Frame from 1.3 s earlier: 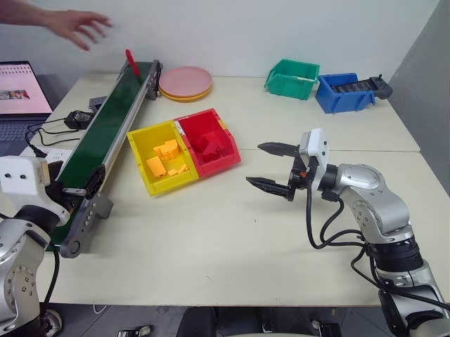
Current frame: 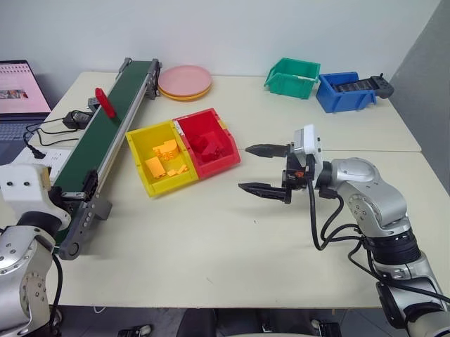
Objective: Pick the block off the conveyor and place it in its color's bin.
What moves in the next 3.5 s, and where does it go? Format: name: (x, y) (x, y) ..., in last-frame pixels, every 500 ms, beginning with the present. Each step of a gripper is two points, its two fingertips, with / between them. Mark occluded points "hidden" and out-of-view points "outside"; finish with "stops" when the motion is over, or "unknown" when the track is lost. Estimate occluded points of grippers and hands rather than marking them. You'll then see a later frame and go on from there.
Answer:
red block: (105, 103) (91, 125) (74, 151) (61, 180) (64, 160) (154, 129) (188, 132) (203, 145)
left gripper: (51, 168)/(94, 171) (50, 169)/(92, 169) (51, 171)/(87, 168) (56, 176)/(76, 173) (62, 153)/(77, 151) (158, 122)/(170, 125) (188, 112)/(202, 119) (195, 107)/(214, 119)
right gripper: (245, 150)/(238, 185) (244, 149)/(237, 184) (243, 153)/(237, 189) (241, 159)/(239, 198) (240, 160)/(241, 202) (257, 149)/(251, 188) (268, 146)/(259, 184) (276, 145)/(265, 183)

